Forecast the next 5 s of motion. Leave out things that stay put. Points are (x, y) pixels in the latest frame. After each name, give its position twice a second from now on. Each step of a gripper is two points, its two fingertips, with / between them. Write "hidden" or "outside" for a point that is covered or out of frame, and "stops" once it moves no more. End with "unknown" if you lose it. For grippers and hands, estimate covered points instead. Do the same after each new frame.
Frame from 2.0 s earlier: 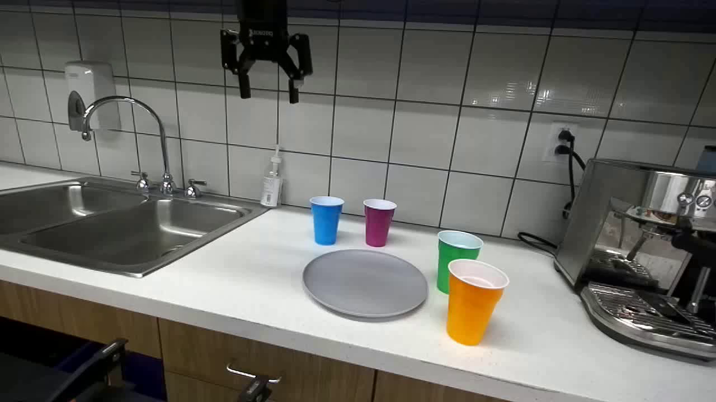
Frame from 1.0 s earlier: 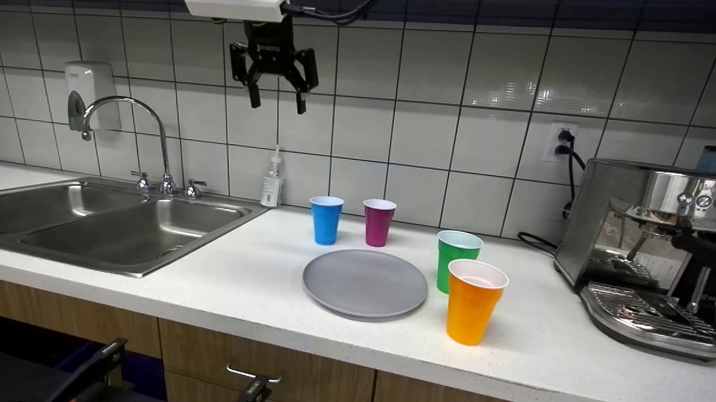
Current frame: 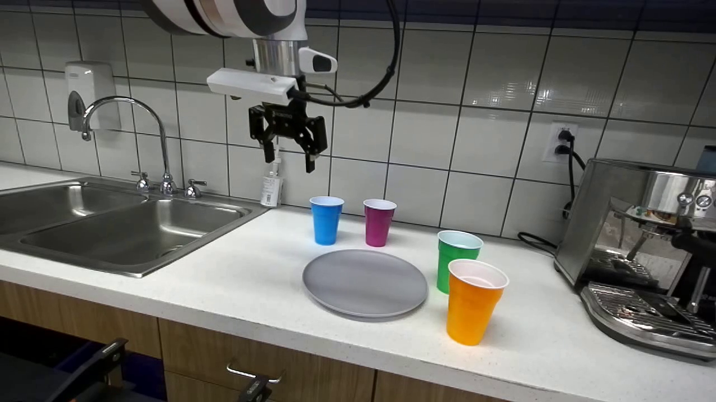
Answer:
gripper: (310, 170)/(271, 162) (315, 185)/(281, 176) (321, 190)/(292, 179) (327, 196)/(303, 184) (337, 202)/(315, 190) (339, 207)/(319, 196) (343, 213)/(324, 202) (342, 217)/(327, 208) (337, 217)/(333, 214) (336, 214)/(335, 213) (334, 207)/(334, 206)

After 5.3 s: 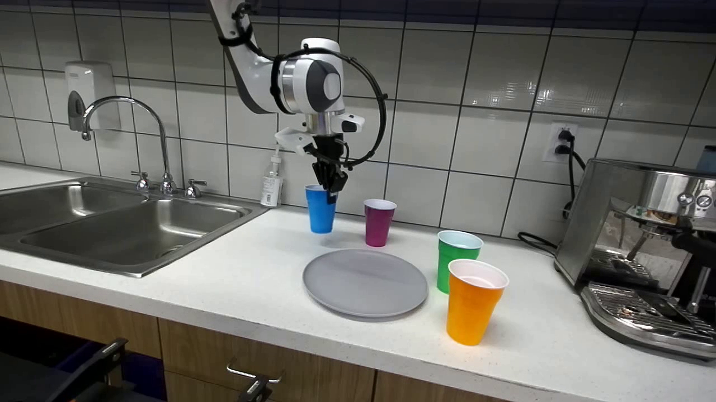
blue plastic cup: (321, 209) (320, 213) (322, 225) (322, 237) (322, 245) (323, 248) (326, 250) (328, 256) stops
gripper: (332, 204)/(331, 203) (332, 208)/(331, 207) (336, 219)/(335, 218) (335, 231)/(334, 230) (335, 238)/(334, 238) (335, 242)/(334, 241) (337, 245)/(336, 244) (340, 250)/(333, 243) (348, 247)/(330, 231) (356, 238)/(338, 220) (366, 222)/(346, 205)

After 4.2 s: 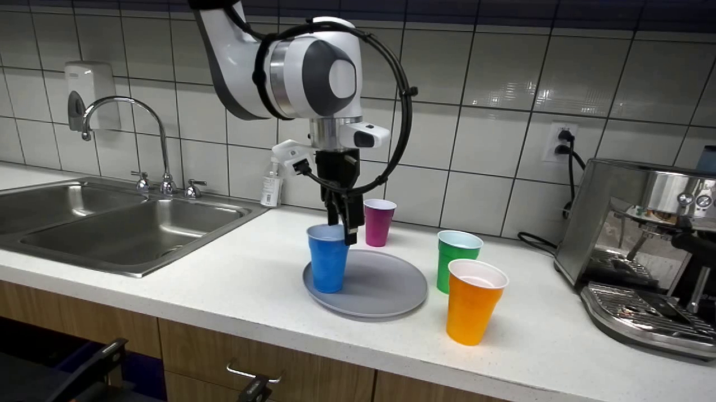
gripper: (351, 243)/(332, 226) (361, 233)/(341, 215) (367, 216)/(348, 199) (372, 203)/(354, 187) (381, 205)/(365, 191) (387, 206)/(371, 192) (385, 206)/(373, 192) (383, 209)/(374, 195) (383, 215)/(376, 202) (386, 218)/(380, 206) (387, 223)/(382, 213)

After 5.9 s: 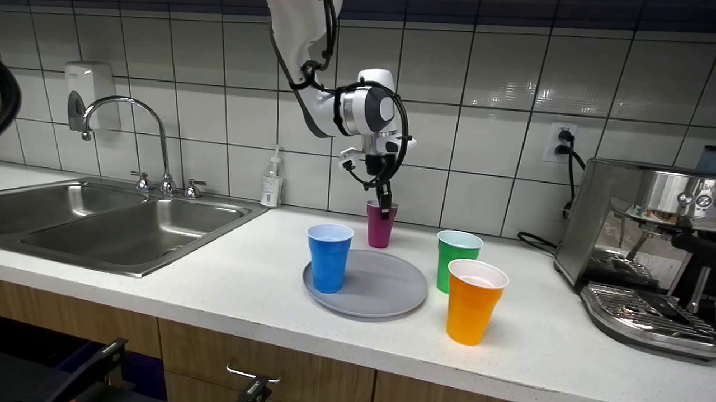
purple plastic cup: (380, 223) (381, 221) (382, 216) (382, 216) (381, 220) (379, 224) (374, 231) (367, 237) (362, 239) stops
gripper: (386, 220)/(385, 220) (386, 218)/(386, 217) (388, 213)/(387, 212) (386, 211)/(386, 210) (387, 213)/(387, 212) (387, 218)/(386, 218) (381, 226)/(380, 225) (374, 231)/(373, 230) (369, 233)/(369, 233) stops

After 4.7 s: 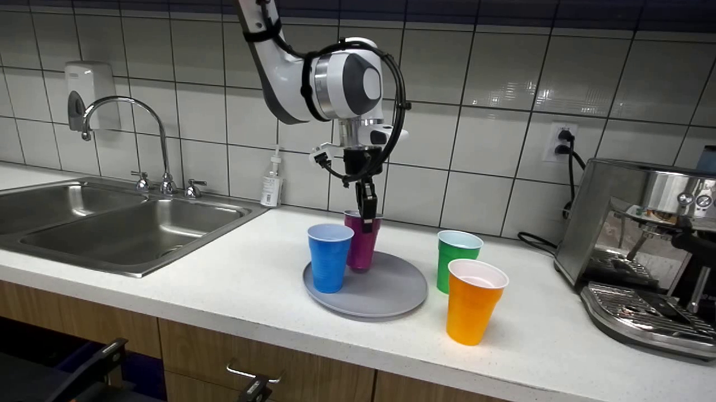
gripper: (368, 233)/(367, 233) (369, 235)/(367, 231) (371, 235)/(364, 224) (374, 233)/(365, 219) (378, 225)/(368, 211) (394, 217)/(382, 203) (415, 221)/(401, 206) (436, 226)/(421, 209) (446, 233)/(431, 214) (455, 245)/(438, 224) (474, 257)/(453, 236)

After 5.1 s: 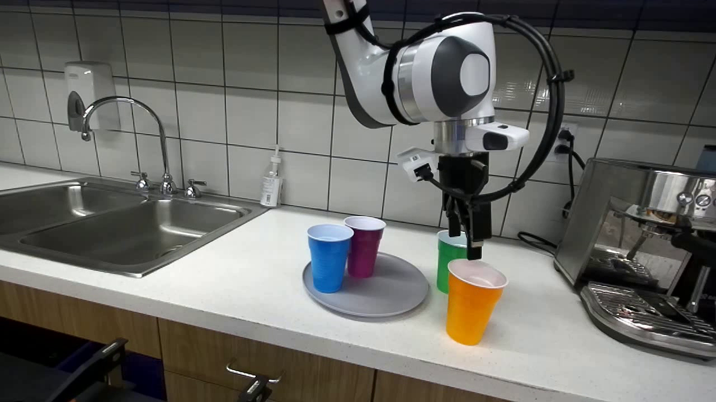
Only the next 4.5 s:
gripper: (475, 259)/(454, 238) (478, 271)/(456, 250) (479, 279)/(457, 257) (483, 281)/(460, 259) (485, 271)/(462, 249) (493, 261)/(470, 239) (499, 265)/(474, 239) (505, 276)/(478, 247) (514, 281)/(485, 250) (501, 286)/(475, 257)

